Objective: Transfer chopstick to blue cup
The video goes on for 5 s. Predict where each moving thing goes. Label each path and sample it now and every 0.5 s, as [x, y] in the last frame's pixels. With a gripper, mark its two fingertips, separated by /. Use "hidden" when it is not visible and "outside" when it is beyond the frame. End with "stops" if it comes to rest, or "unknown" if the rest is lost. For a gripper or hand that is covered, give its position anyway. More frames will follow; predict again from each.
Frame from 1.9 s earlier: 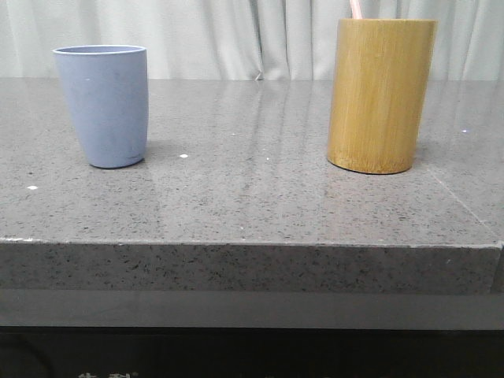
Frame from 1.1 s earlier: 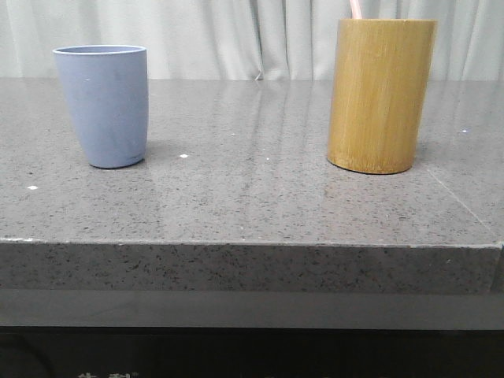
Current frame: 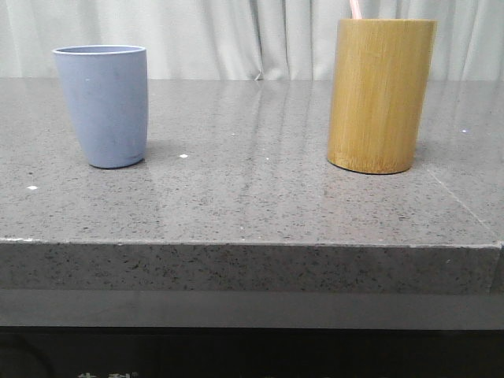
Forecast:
blue cup: [106, 106] [106, 106] [106, 106] [106, 106] [106, 106] [106, 106] [106, 106] [106, 106] [110, 104] [139, 66] [200, 86]
black gripper: outside outside outside outside outside outside outside [92, 44]/[169, 54] [126, 87]/[167, 94] [167, 56]/[181, 59] [228, 76]/[242, 79]

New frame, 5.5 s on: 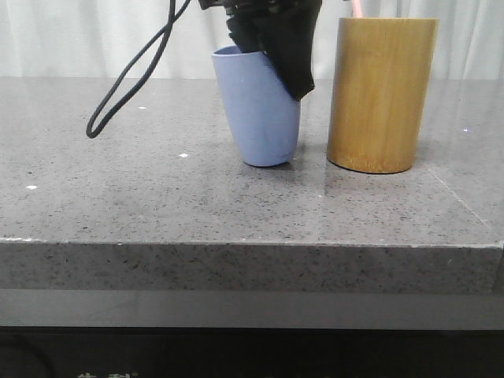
pink chopstick: [365, 54] [365, 54] [365, 54] [365, 54] [365, 54] [365, 54] [365, 54] [365, 54] [361, 51] [377, 19] hidden

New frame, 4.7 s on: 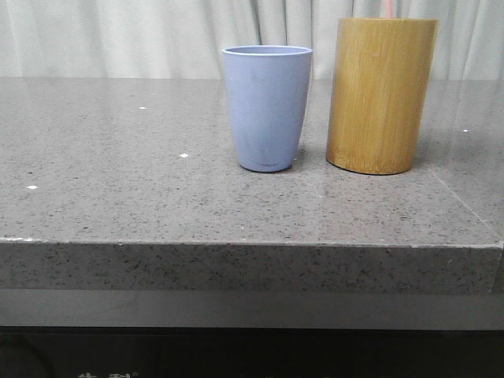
pink chopstick: [388, 3] hidden hidden hidden [239, 55] stops

